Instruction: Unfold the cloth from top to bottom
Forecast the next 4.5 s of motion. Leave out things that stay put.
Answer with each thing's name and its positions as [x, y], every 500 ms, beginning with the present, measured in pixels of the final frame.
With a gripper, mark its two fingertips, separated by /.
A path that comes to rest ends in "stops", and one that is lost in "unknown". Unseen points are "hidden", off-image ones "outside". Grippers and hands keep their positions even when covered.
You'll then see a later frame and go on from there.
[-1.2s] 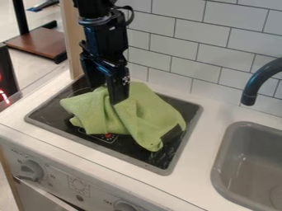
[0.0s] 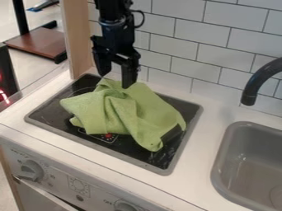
green cloth: [127, 114] [127, 114] [128, 114] [130, 114] [129, 114] [123, 121] [119, 123] [117, 124] [115, 124] [114, 124]
black robot gripper: [104, 75]/[127, 87] [97, 85]/[120, 96] [103, 92]/[117, 99] [115, 94]/[120, 97] [118, 93]/[122, 95] [97, 115]/[102, 117] [84, 122]/[91, 125] [83, 105]/[96, 112] [82, 88]/[101, 98] [81, 74]/[105, 88]

